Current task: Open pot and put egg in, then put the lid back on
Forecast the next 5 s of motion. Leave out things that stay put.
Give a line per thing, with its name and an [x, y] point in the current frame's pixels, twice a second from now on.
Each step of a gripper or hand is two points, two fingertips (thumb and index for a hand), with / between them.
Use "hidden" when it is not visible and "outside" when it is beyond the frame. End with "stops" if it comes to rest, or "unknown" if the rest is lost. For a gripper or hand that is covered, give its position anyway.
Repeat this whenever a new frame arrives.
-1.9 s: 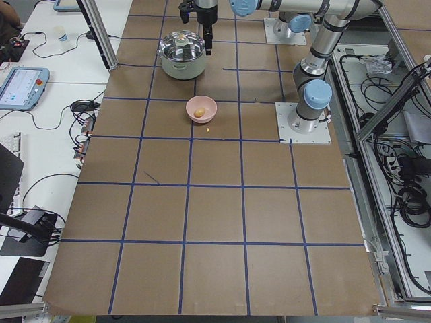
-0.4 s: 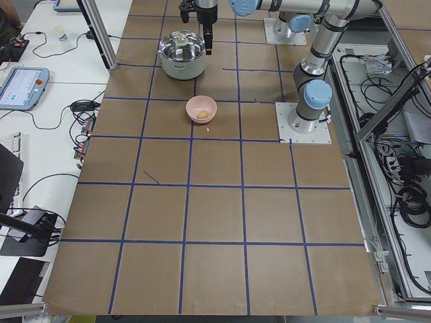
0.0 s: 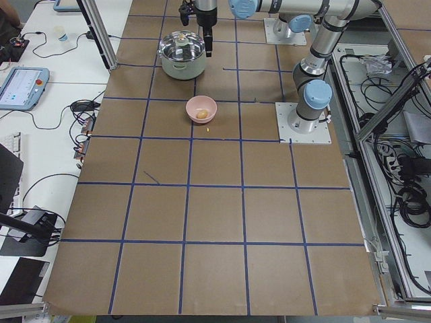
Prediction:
glass pot lid: [182, 45] [182, 45] [182, 45] [182, 45] [182, 45] [182, 45] [182, 42] [184, 35] [191, 23] [204, 5] [209, 0]
robot's left gripper: [209, 57]/[208, 44] [201, 69]/[197, 56] [199, 85]/[191, 73] [203, 100]/[191, 90] [207, 110]/[194, 101] [209, 112]/[195, 104] [208, 112]/[196, 103] [207, 114]/[196, 104] [205, 118]/[197, 106] stops
robot's right gripper: outside [206, 1]/outside [195, 13]/[197, 3] [180, 33]/[184, 23] [177, 41]/[181, 31] [179, 46]/[182, 36] [181, 46]/[183, 39] [183, 42]/[184, 36] [193, 10]/[195, 5] outside outside

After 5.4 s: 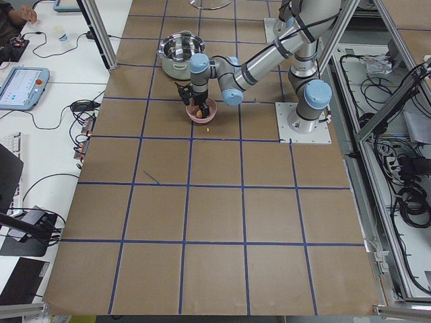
brown egg: [200, 114] [200, 114] [199, 114] [198, 112] [194, 102] [191, 92] [187, 77] [184, 68] [181, 62] [179, 55] hidden
human hand: [30, 20]/[34, 21] [30, 20]/[36, 20] [33, 23]/[40, 22] [36, 26]/[43, 25] stops
robot's left gripper: [204, 118]/[197, 106] [204, 118]/[197, 107] [203, 117]/[199, 110] [202, 116]/[199, 110] [201, 115]/[197, 108] [197, 102]/[193, 96] [189, 75]/[185, 68] [187, 55]/[183, 49] [183, 53]/[180, 47] [182, 58]/[179, 52] [183, 61]/[181, 55]

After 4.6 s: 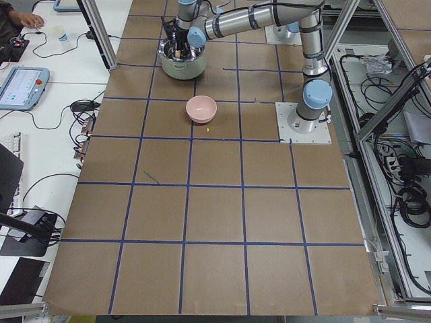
glass pot lid: [211, 0] [211, 0] [211, 0] [211, 0] [210, 0] [198, 9] [188, 21] [185, 31] [183, 41] [182, 45] [182, 45]
robot's left gripper: [182, 59]/[179, 53] [184, 61]/[181, 56] [184, 62]/[181, 56] [181, 56]/[177, 45] [181, 56]/[176, 44] [197, 56]/[193, 44] [214, 50]/[213, 37] [215, 48]/[214, 35] [212, 49]/[211, 36] stops
robot's right gripper: outside outside outside outside outside [196, 3]/outside [181, 29]/[182, 24] [180, 39]/[181, 34] [183, 43]/[184, 38] stops

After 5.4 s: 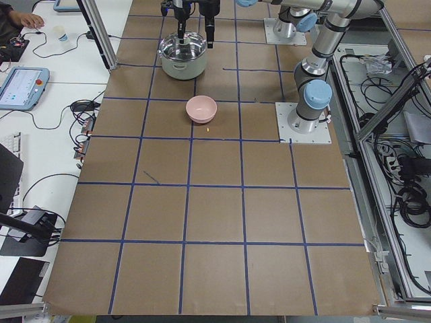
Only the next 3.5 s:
robot's right gripper: [183, 44]/[184, 39] [182, 44]/[183, 39] [182, 44]/[183, 39] [183, 45]/[184, 40] [182, 46]/[183, 40] [179, 36]/[182, 27] [195, 7]/outside outside

